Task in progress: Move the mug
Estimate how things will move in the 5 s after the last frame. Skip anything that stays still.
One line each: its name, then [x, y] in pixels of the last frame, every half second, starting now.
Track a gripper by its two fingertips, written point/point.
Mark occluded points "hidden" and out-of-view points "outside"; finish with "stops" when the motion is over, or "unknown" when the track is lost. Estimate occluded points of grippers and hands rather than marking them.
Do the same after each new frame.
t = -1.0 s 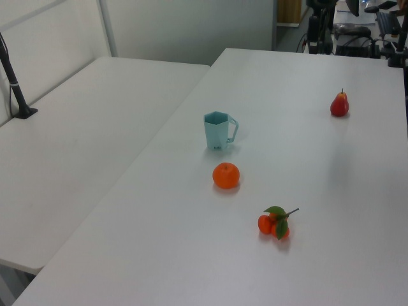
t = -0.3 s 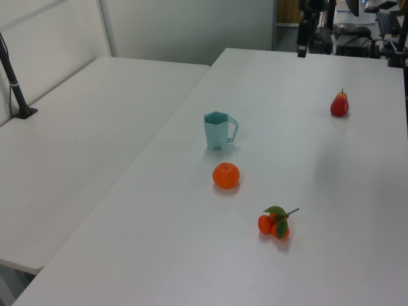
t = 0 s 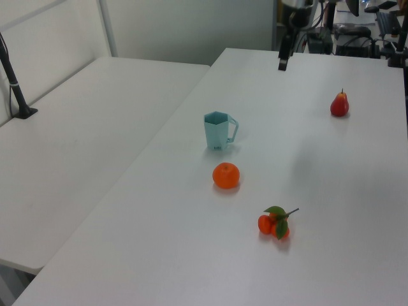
light blue hexagonal mug: [219, 130] [219, 130] [219, 130] [218, 131] [214, 125] [227, 115] [267, 114] [284, 122] [289, 130] stops
gripper: [290, 54]/[282, 67] [260, 80]/[254, 94] [239, 113]/[235, 129] [231, 129]/[228, 139] [229, 129]/[227, 133] [237, 109]/[234, 112] [280, 100]/[277, 104] [302, 124]/[299, 128] [304, 127]/[299, 134] [311, 113]/[300, 128] [309, 64]/[297, 78]

